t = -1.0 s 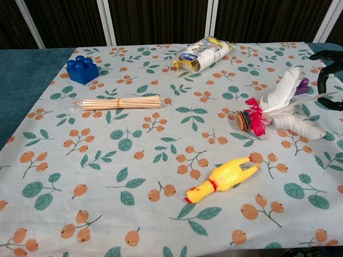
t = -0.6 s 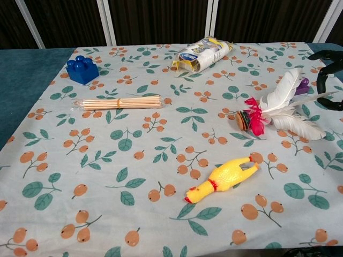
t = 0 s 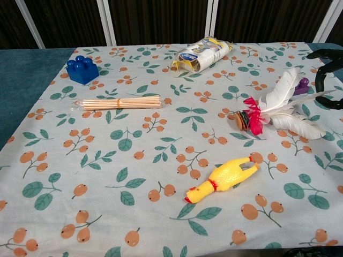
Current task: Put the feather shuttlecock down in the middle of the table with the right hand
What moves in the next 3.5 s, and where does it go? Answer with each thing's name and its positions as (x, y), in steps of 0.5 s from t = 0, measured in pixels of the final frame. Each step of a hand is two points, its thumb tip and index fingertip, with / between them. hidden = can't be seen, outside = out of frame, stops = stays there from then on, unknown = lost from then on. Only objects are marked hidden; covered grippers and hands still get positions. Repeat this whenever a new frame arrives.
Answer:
white feather shuttlecock: (278, 109) (275, 105) (268, 96) (254, 93) (242, 92) stops
five-fingered robot hand: (317, 99)/(320, 94) (308, 91)/(310, 86) (287, 79)/(289, 73) (259, 78)/(254, 60) (241, 80)/(216, 31) (299, 55)/(306, 6) outside outside

